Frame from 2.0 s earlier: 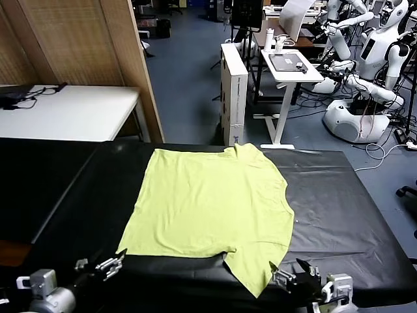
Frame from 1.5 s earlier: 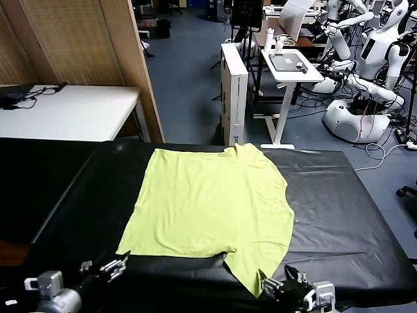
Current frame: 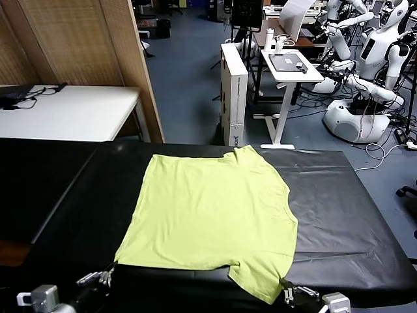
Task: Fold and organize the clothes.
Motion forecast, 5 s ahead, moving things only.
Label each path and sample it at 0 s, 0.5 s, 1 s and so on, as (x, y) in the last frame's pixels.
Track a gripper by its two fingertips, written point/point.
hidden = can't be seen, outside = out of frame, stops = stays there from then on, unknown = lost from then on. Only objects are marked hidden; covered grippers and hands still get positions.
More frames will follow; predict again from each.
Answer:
lime green T-shirt: (214, 217) (215, 208) (215, 197) (215, 193) (215, 191) (215, 191) (216, 191) (216, 191) (216, 193) (211, 207) (207, 215)
robot's left gripper: (120, 259)/(123, 258) (122, 245)/(124, 245) (131, 214)/(133, 213) (139, 199)/(141, 199) (138, 192)/(140, 192) (134, 192)/(142, 191) (124, 207)/(147, 206) (127, 218)/(150, 216) (138, 218)/(144, 217) (127, 227)/(129, 227) (118, 243)/(121, 243)
robot's right gripper: (281, 269)/(278, 269) (280, 223)/(278, 223) (278, 200)/(275, 201) (277, 193)/(275, 193) (277, 191)/(275, 191) (290, 195)/(269, 199) (305, 214)/(280, 220) (300, 222)/(280, 226) (292, 231)/(290, 232) (294, 243)/(292, 244) (299, 248)/(283, 253)

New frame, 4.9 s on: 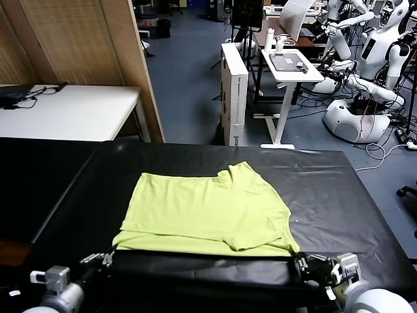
lime green T-shirt: (207, 215) (207, 217) (207, 217) (207, 217) (207, 217) (207, 217) (207, 217) (207, 217) (207, 221) (207, 229) (207, 229)
robot's left gripper: (120, 241)/(122, 241) (103, 245)/(127, 246) (104, 209)/(129, 210) (121, 175)/(142, 174) (131, 167)/(151, 166) (136, 173)/(154, 172) (145, 174)/(147, 174) (137, 167)/(139, 167) (132, 182)/(134, 182) (127, 210)/(130, 211) (125, 219)/(128, 219)
robot's right gripper: (296, 248)/(287, 252) (300, 226)/(274, 235) (293, 180)/(270, 186) (277, 169)/(257, 174) (270, 170)/(250, 174) (264, 170)/(248, 173) (255, 166)/(253, 166) (262, 164)/(260, 165) (273, 189)/(271, 190) (273, 217)/(271, 218) (275, 215)/(267, 219)

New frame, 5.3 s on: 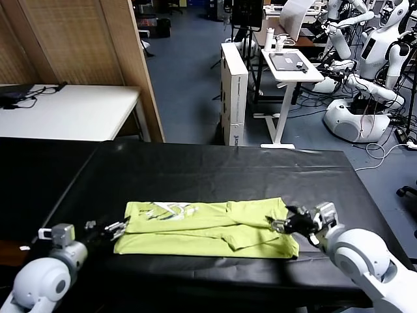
lime green T-shirt: (207, 229) (207, 229) (207, 229) (206, 229) (206, 228) (206, 227) (206, 227) (206, 227) (206, 227) (198, 227) (171, 227)
robot's left gripper: (112, 216)/(133, 218) (115, 202)/(138, 201) (118, 203)/(140, 201) (128, 204)/(133, 204) (127, 201)/(129, 201) (106, 213)/(128, 210) (116, 222)/(135, 218) (120, 228)/(139, 223) (127, 230)/(143, 225) (132, 226)/(135, 225) (96, 220)/(99, 220)
robot's right gripper: (289, 199)/(266, 208) (290, 193)/(268, 196) (291, 196)/(269, 199) (281, 197)/(278, 197) (282, 191)/(270, 192) (301, 181)/(278, 185) (309, 179)/(285, 183) (307, 180)/(283, 183) (304, 182)/(280, 186) (305, 184)/(281, 187) (309, 184)/(285, 186)

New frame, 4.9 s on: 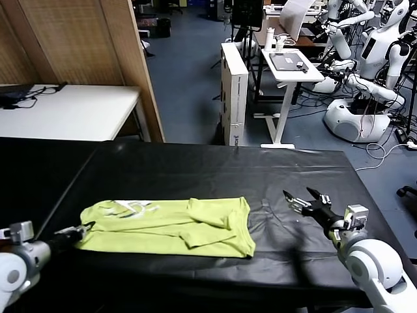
lime green T-shirt: (167, 227) (185, 226) (202, 226) (206, 226) stops
robot's left gripper: (100, 223)/(102, 223) (147, 211)/(150, 211) (202, 215)/(205, 215) (224, 218)/(227, 218) (231, 220)/(234, 220) (228, 218)/(242, 219) (200, 205)/(220, 204) (179, 211)/(200, 210) (174, 215)/(196, 216) (165, 212)/(187, 211) (161, 217)/(182, 212)
robot's right gripper: (308, 185)/(284, 187) (319, 192)/(293, 194) (325, 208)/(298, 210) (324, 212)/(297, 214) (321, 214)/(295, 215) (315, 210)/(289, 214) (279, 206)/(257, 218) (250, 196)/(230, 212) (259, 195)/(238, 206) (266, 188)/(244, 199) (266, 188)/(244, 200)

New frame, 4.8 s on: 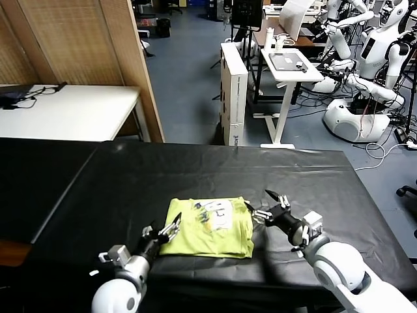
lime green T-shirt: (208, 228) (208, 228) (210, 228) (194, 225) (172, 220) (169, 215) (167, 210) (179, 217) (184, 220) (186, 220) (207, 219)
robot's left gripper: (163, 215)/(184, 212) (161, 220)/(182, 215) (169, 221)/(181, 217) (172, 216)/(174, 216) (114, 202)/(116, 201) (91, 174)/(94, 174) (188, 198)/(190, 198) (188, 201)/(210, 200) (170, 198)/(192, 197) (165, 198)/(187, 197) (158, 196)/(180, 195)
robot's right gripper: (266, 188)/(244, 200) (266, 188)/(244, 200) (267, 188)/(244, 199) (270, 188)/(248, 199) (272, 188)/(249, 198) (272, 190)/(250, 200) (270, 196)/(248, 206) (254, 208)/(232, 213) (227, 222)/(206, 227) (217, 225)/(210, 227) (249, 214)/(247, 215)

